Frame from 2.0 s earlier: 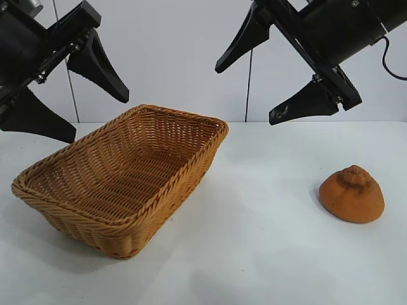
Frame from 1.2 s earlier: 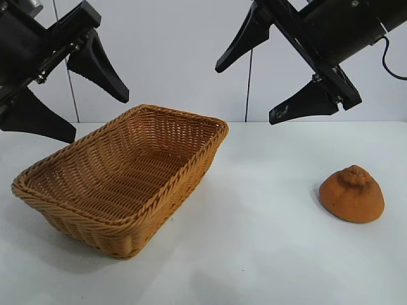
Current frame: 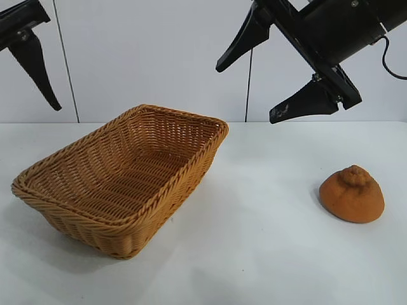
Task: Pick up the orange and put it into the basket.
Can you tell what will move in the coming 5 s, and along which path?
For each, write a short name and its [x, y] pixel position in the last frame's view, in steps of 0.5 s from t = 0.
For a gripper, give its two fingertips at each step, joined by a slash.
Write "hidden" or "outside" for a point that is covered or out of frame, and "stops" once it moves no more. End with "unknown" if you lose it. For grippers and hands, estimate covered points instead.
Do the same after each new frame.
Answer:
brown wicker basket: [121, 180] [121, 180] [121, 180] [121, 180] [130, 176] [142, 157] [173, 145] [171, 157] [173, 155] [183, 188] [183, 194]
left gripper: [59, 109]/[0, 145] [70, 155]/[2, 202] [85, 178]/[27, 226] [78, 206]/[47, 241] [69, 209]/[57, 226] [65, 175]/[56, 185] [87, 154]/[71, 156] [89, 157]/[74, 154] [94, 154]/[78, 152] [105, 185]/[89, 182] [114, 188]/[86, 189]

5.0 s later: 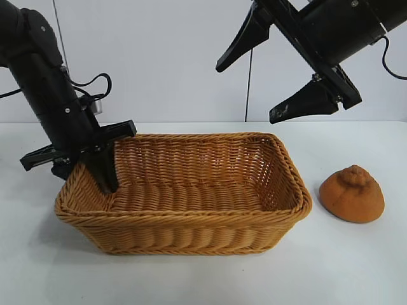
left gripper: [113, 192]/[88, 191] [127, 147]/[69, 164] [61, 118]/[20, 129] [24, 100]/[0, 108] outside outside outside outside outside outside outside
right gripper: [218, 70]/[272, 119] [218, 70]/[272, 119] [218, 69]/[272, 119] [218, 69]/[272, 119] [218, 69]/[272, 119] [218, 69]/[272, 119] [218, 70]/[271, 119] [217, 73]/[271, 123] [252, 69]/[317, 100] [351, 90]/[406, 107] [339, 141]/[402, 158]

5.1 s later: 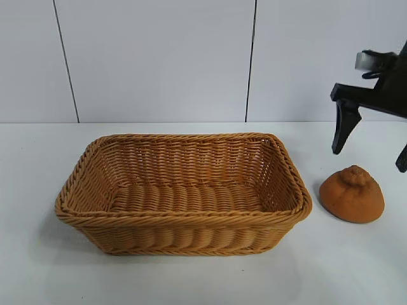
orange with knobby top: [352, 195] [351, 195] [354, 185] [370, 122] [352, 76] [230, 110] [195, 169] [187, 180] [192, 187] stops
right gripper: [336, 153]/[401, 170] [335, 188]/[384, 197] [348, 184]/[375, 180] [361, 123]/[389, 119] [340, 78]/[370, 73] [220, 113]/[248, 103] [188, 174]/[212, 165] [169, 179]/[208, 174] [160, 131]/[212, 136] [194, 89]/[247, 87] [319, 72]/[372, 75]

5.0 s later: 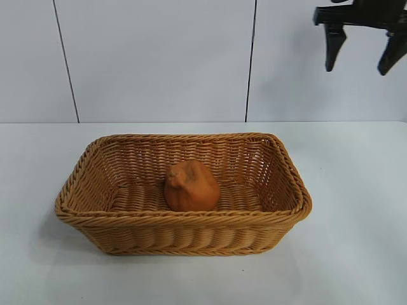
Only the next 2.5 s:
right gripper: [329, 71]/[382, 74] [357, 68]/[406, 72] outside outside outside outside

